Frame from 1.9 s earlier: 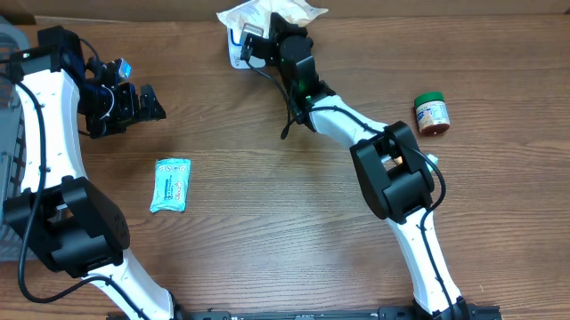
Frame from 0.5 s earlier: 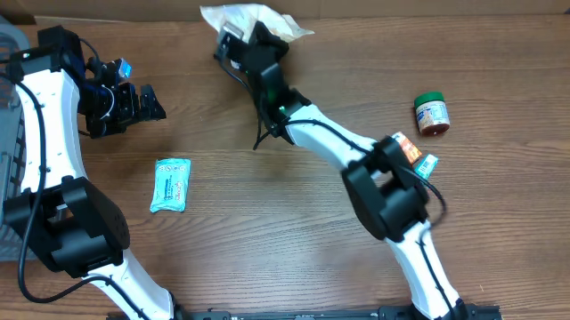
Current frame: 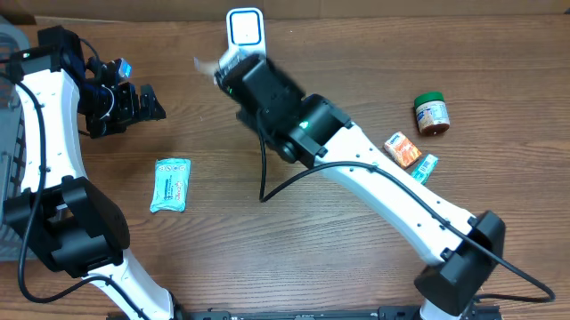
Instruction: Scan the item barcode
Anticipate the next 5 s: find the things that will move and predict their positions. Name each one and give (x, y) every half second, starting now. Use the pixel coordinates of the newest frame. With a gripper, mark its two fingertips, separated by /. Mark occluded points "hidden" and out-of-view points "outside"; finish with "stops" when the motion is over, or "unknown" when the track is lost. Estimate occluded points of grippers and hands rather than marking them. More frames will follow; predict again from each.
brown and beige snack pouch: (235, 77) (319, 152) (355, 156) (385, 160) stops
teal wipes packet: (171, 185) (171, 185) (171, 185) (171, 185) (171, 185) (171, 185) (171, 185) (188, 181) (217, 174) (245, 168) (251, 166)
robot's left gripper: (128, 129)/(165, 115) (128, 129)/(165, 115) (128, 129)/(165, 115) (128, 129)/(165, 115) (128, 129)/(165, 115) (126, 116)/(162, 101) (139, 139)/(139, 139) (143, 187)/(144, 187) (203, 181)/(203, 181) (230, 163)/(230, 163) (225, 115)/(226, 115)
robot's right gripper: (265, 98)/(265, 98) (320, 145)/(320, 145) (380, 146)/(399, 147) (372, 143)/(409, 146) (302, 115)/(335, 118) (273, 131)/(309, 134) (274, 131)/(312, 134) (277, 133)/(315, 136) (277, 133)/(315, 137) (279, 137)/(317, 140) (277, 152)/(305, 156)

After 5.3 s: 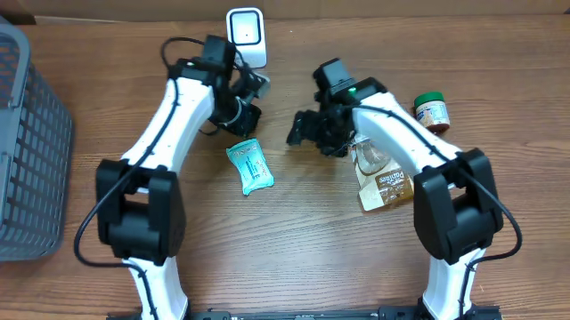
teal wipes packet: (251, 166) (247, 170) (242, 175) (239, 178) (239, 178) (239, 178) (237, 178) (248, 177) (298, 184) (335, 193) (332, 194)
robot's left gripper: (253, 129)/(253, 129) (259, 148)/(259, 148) (215, 160)/(215, 160) (208, 148)/(208, 148) (220, 169)/(220, 169) (221, 173)/(221, 173) (221, 173)/(221, 173) (211, 177)/(225, 176) (201, 170)/(229, 168) stops
robot's right gripper: (292, 142)/(322, 150) (311, 132)/(342, 144) (310, 133)/(342, 145) (303, 138)/(331, 145) (273, 164)/(299, 167) (257, 184)/(275, 187) (251, 185)/(259, 187) (260, 187)/(260, 187) (310, 169)/(310, 169) (310, 177)/(327, 172) (304, 201)/(321, 191)

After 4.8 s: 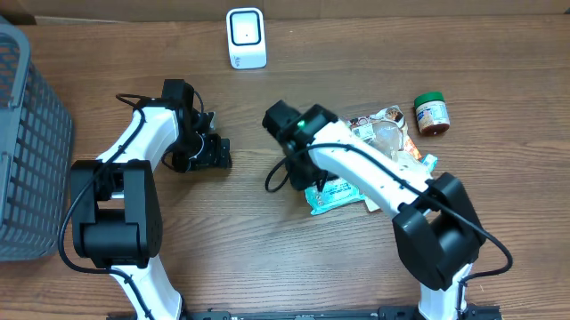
teal wipes packet: (335, 193) (327, 195) (296, 184) (266, 174) (241, 170) (253, 179) (254, 184) (254, 184) (254, 184) (249, 175) (244, 169)
robot's left gripper: (201, 167)/(230, 164) (200, 166)/(230, 163) (200, 166)/(231, 162) (201, 165)/(230, 162) (200, 166)/(229, 163) (200, 167)/(228, 163) (212, 170)/(225, 168) (220, 157)/(220, 157) (203, 149)/(209, 148) (203, 150)/(207, 149) (219, 154)/(221, 154)
robot's right gripper: (307, 185)/(325, 178) (313, 204)/(329, 194) (324, 197)/(324, 197) (281, 188)/(281, 188) (246, 157)/(246, 157) (275, 170)/(280, 171) (303, 153)/(320, 155) (290, 160)/(294, 160) (265, 215)/(265, 215) (274, 179)/(275, 179) (250, 149)/(254, 150)

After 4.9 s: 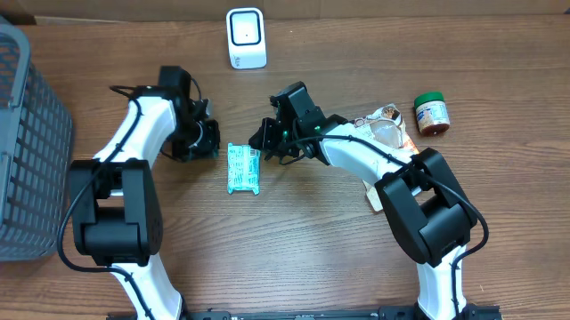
teal wipes packet: (244, 169) (244, 169) (244, 169) (239, 172) (228, 179) (223, 182) (223, 182) (223, 182) (235, 181) (271, 135) (283, 134)
robot's left gripper: (217, 156)/(218, 155) (240, 139)/(242, 139) (271, 150)/(272, 151) (256, 148)/(257, 148) (201, 162)/(201, 162) (192, 163)/(192, 163) (195, 161)/(195, 161) (195, 159)/(196, 159) (188, 157)/(189, 157) (176, 146)/(177, 146) (147, 138)/(168, 133)
robot's right gripper: (252, 145)/(255, 145) (289, 139)/(299, 143) (317, 132)/(328, 137) (317, 133)/(328, 139) (306, 140)/(319, 146) (262, 160)/(281, 164) (240, 180)/(256, 183) (239, 180)/(244, 182) (252, 177)/(252, 177) (292, 132)/(292, 132) (305, 131)/(305, 131)

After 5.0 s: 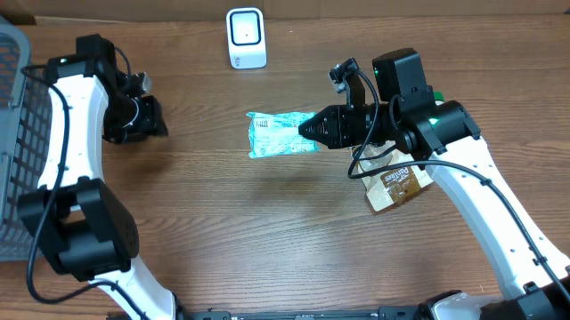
teal wipes packet: (283, 134) (269, 66) (257, 2) (261, 7) (259, 9) (257, 10) (261, 7) (275, 17) (312, 74) (349, 140) (345, 164)
robot's left gripper: (147, 138)/(168, 133) (126, 138)/(169, 129) stops
robot's right gripper: (305, 131)/(305, 131) (315, 98)/(315, 98) outside (267, 15)/(267, 15) (270, 16)/(270, 16) (264, 14)/(264, 14) (264, 13)/(264, 13) outside (338, 96)/(338, 96) (372, 145)/(372, 145) (375, 157)/(398, 164)

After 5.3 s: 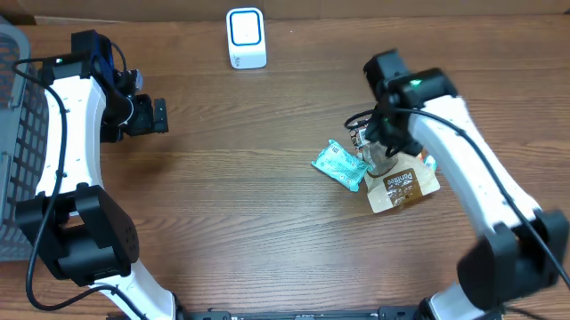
robot's left gripper: (125, 138)/(168, 129) (125, 138)/(168, 129) (125, 138)/(168, 129) (125, 138)/(168, 129) (125, 138)/(168, 129) (125, 138)/(168, 129) (125, 138)/(168, 129) (125, 137)/(168, 129) (123, 113)/(176, 112) (134, 144)/(192, 152) (138, 133)/(196, 142)
robot's right gripper: (381, 137)/(406, 144) (384, 148)/(441, 157) (414, 147)/(473, 155) (413, 140)/(466, 135) (387, 184)/(431, 173) stops

